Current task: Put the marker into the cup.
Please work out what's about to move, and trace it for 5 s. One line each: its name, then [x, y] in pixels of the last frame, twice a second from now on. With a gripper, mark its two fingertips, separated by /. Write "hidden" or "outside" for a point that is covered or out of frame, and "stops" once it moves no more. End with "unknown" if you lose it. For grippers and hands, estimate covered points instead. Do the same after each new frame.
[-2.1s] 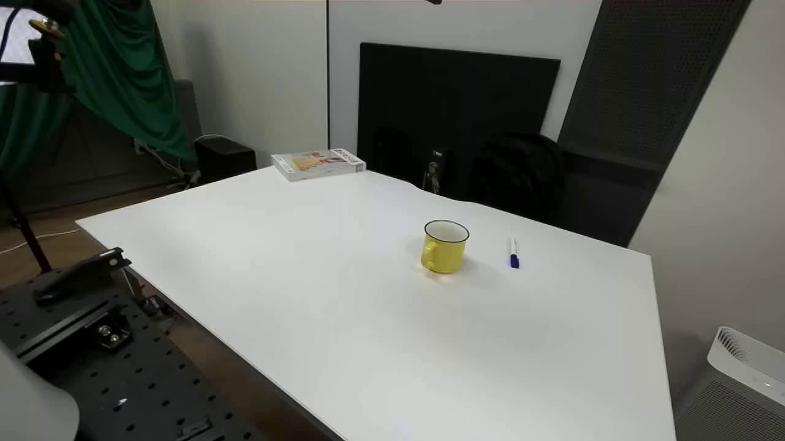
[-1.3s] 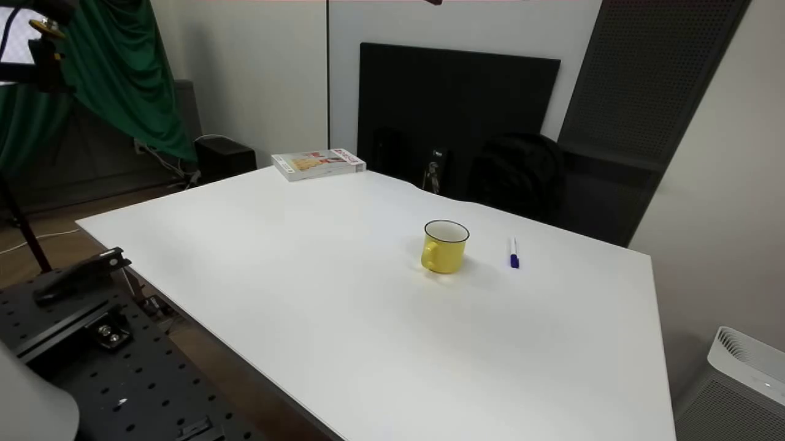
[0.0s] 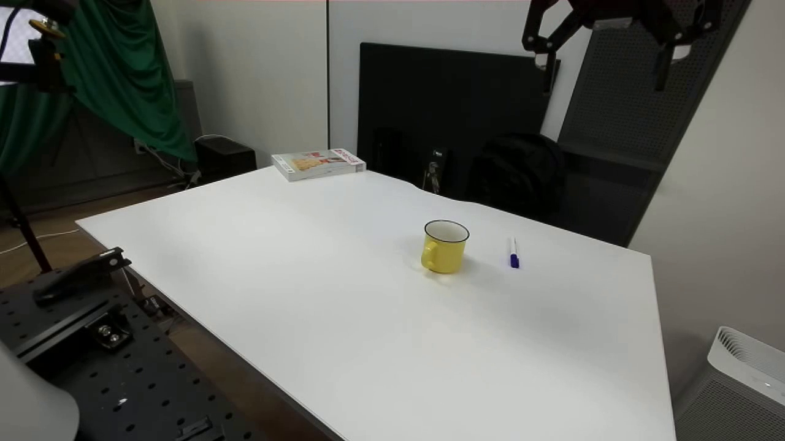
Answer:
gripper: [654, 89]/[554, 92] [660, 94]/[571, 96] [666, 89]/[576, 92] [664, 93]/[575, 95] [669, 155]/[586, 151] [662, 212]/[592, 207] [639, 223]/[581, 221] [611, 222]/[559, 219] [589, 214]/[541, 210] [573, 217]/[528, 212] [570, 219]/[525, 214]

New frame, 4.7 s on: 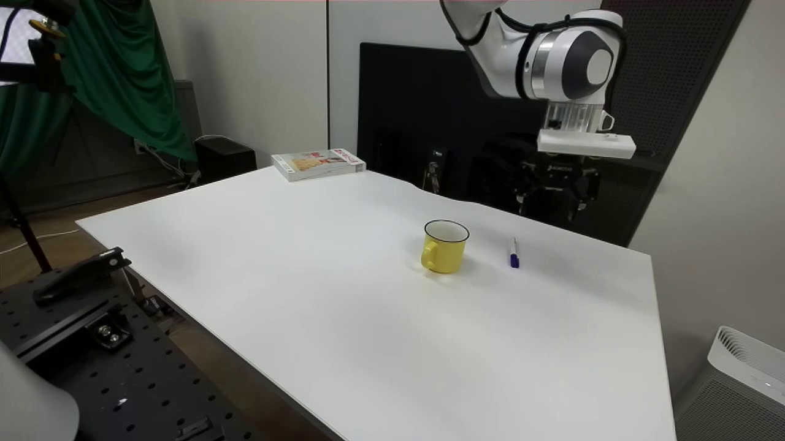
gripper: [571, 218]/[525, 213] [570, 219]/[525, 214] [569, 220]/[524, 215] [556, 227]/[514, 222] [540, 237]/[500, 232] [547, 247]/[506, 241] [547, 255]/[507, 249] [539, 260]/[500, 254] stops

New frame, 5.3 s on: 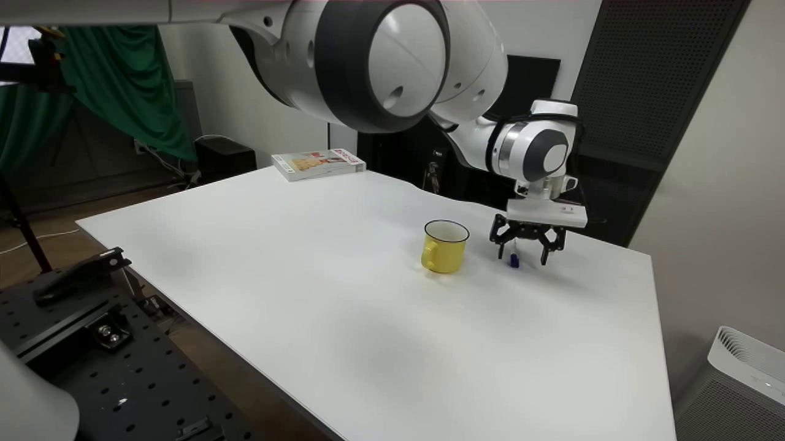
gripper: [542, 262]/[503, 257] [538, 266]/[505, 262] [531, 272]/[518, 270] [557, 280]/[556, 280] [559, 270]/[559, 269] [548, 267]/[548, 267] [547, 266]/[535, 268] [548, 250]/[518, 254] [544, 257]/[508, 259] [536, 265]/[510, 266] [537, 270]/[527, 270]

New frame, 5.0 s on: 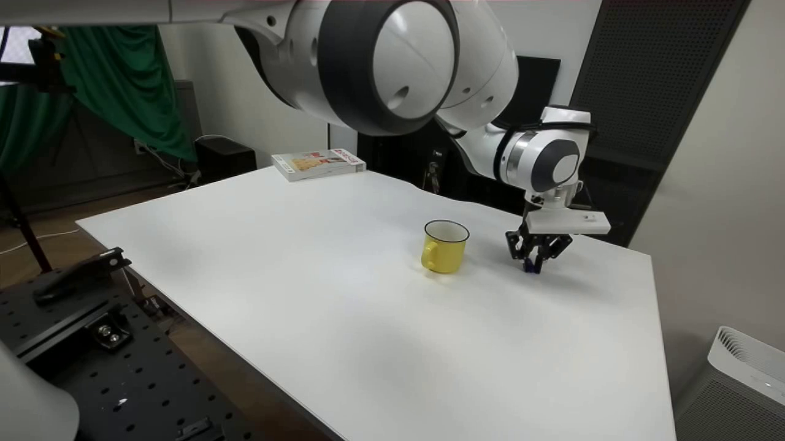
white marker with blue cap: [529, 257] [546, 252] [529, 234] [509, 220] [491, 214] [475, 208] [463, 203] [451, 204] [445, 215] [443, 227] [443, 235]
gripper: [537, 270]/[527, 270] [558, 262]/[547, 261] [540, 235]/[529, 233] [515, 229]/[503, 224] [496, 220]/[485, 215] [480, 209]/[469, 203] [469, 205]/[459, 198] [456, 203]/[446, 196] [451, 212]/[441, 205] [449, 226]/[439, 219] [449, 234]/[439, 226]

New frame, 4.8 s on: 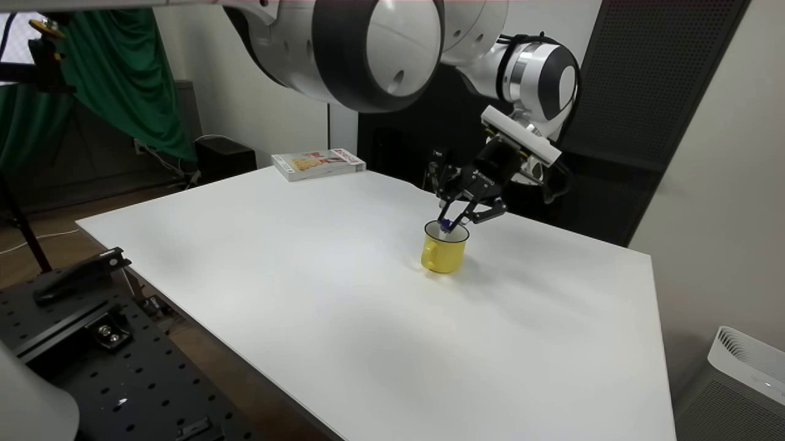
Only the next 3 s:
gripper: [449, 232]/[439, 224] [449, 235]/[440, 228] [451, 240]/[441, 233] [461, 251]/[437, 234] [493, 254]/[452, 234] [523, 228]/[482, 217] [531, 216]/[492, 205]

